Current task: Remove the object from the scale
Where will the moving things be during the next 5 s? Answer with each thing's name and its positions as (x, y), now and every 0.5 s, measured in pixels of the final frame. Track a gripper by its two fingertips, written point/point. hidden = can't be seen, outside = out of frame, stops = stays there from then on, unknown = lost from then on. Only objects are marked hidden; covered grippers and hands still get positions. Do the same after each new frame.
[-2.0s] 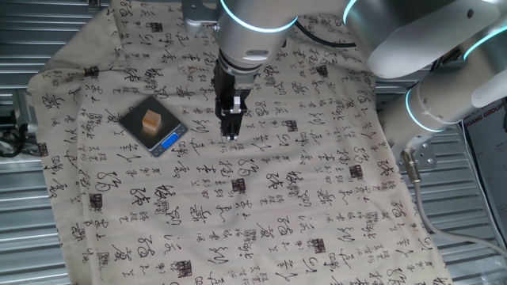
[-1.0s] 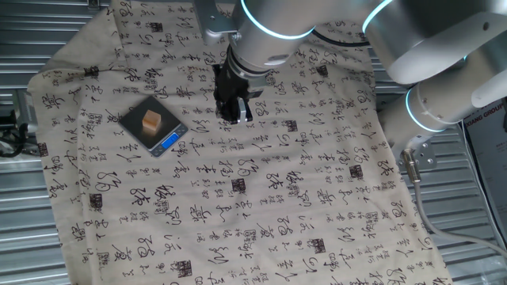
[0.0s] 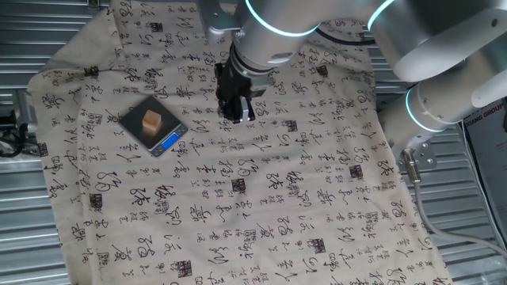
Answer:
gripper: (222, 114)/(222, 114) (221, 114)/(221, 114) (220, 114)/(220, 114) (218, 114)/(218, 114) (211, 117)/(211, 117) (184, 125)/(184, 125) (173, 127)/(173, 127) (169, 116)/(169, 116) (148, 124)/(148, 124) stops

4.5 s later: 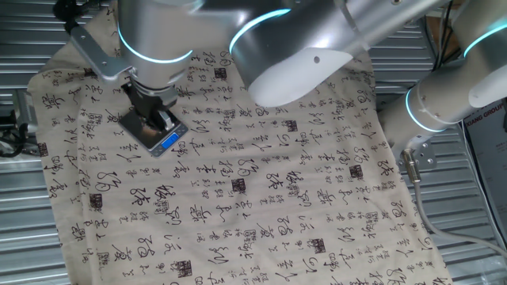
gripper: (148, 124)/(148, 124) (149, 125)/(149, 125) (149, 125)/(149, 125) (153, 125)/(145, 120) (161, 128)/(138, 115) (161, 129)/(138, 116) (162, 127)/(139, 114) (163, 127)/(140, 114) (163, 128)/(141, 115) (160, 127)/(145, 118) (160, 126)/(145, 117)

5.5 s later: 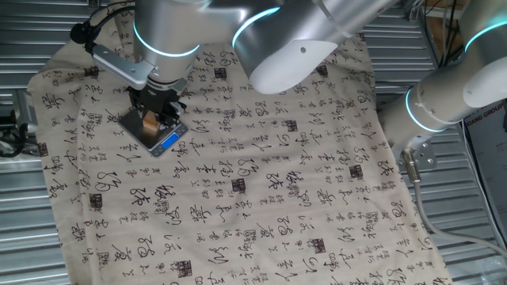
small wooden cube: (151, 121) (151, 121) (152, 121) (152, 121) (151, 120) (151, 118) (149, 115) (149, 114) (149, 112) (157, 110) (163, 110)
gripper: (161, 125)/(146, 116) (161, 125)/(147, 116) (161, 125)/(147, 116) (160, 125)/(148, 117) (159, 124)/(149, 118) (157, 121)/(147, 115) (156, 117)/(146, 110) (155, 118)/(147, 108) (154, 117)/(149, 106) (163, 114)/(160, 103) (170, 113)/(167, 103)

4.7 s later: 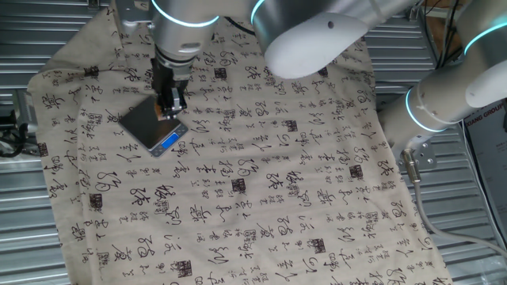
small wooden cube: (161, 109) (164, 110) (175, 108) (195, 104) (217, 102) (220, 106) (220, 108) (219, 108) (219, 114) (219, 123) (219, 123)
gripper: (166, 113)/(163, 103) (168, 114)/(165, 103) (185, 111)/(182, 101) (207, 109)/(204, 99) (226, 108)/(223, 98) (222, 113)/(219, 103) (221, 114)/(219, 105) (222, 114)/(219, 104) (222, 116)/(218, 103) (223, 118)/(218, 100) (226, 122)/(216, 93)

